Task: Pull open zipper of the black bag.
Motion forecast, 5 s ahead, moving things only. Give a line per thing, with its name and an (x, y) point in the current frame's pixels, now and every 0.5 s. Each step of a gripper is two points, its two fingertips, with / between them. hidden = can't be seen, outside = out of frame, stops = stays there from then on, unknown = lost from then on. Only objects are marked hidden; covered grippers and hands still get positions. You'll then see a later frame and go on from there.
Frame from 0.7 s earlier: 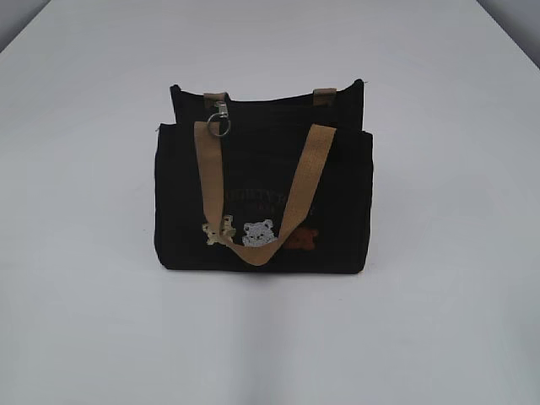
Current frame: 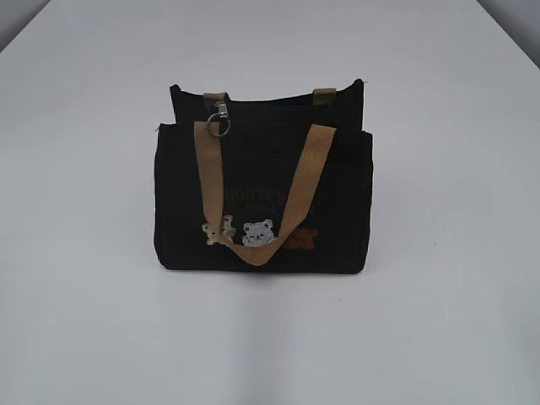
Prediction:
metal zipper pull with ring: (219, 119) (219, 119) (219, 119) (220, 119) (222, 119) (224, 120) (220, 119) (220, 118) (228, 115) (277, 114) (295, 113)
robot's left gripper: outside outside (133, 138)/(150, 160) (196, 174)/(199, 178) stops
robot's right gripper: outside outside outside outside (360, 48)/(376, 56) (221, 82)/(238, 92) (209, 102)/(227, 109) (208, 106)/(224, 113) (229, 109)/(229, 109) (333, 94)/(333, 94) (342, 97)/(351, 103)

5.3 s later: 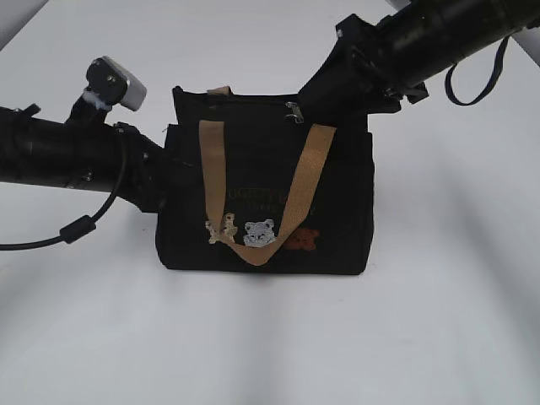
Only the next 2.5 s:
robot's left gripper: (196, 173)/(200, 178) (124, 208)/(148, 212) (8, 191)/(35, 193) outside stops
robot's right gripper: (297, 103)/(320, 114) (418, 139)/(449, 137) outside outside stops

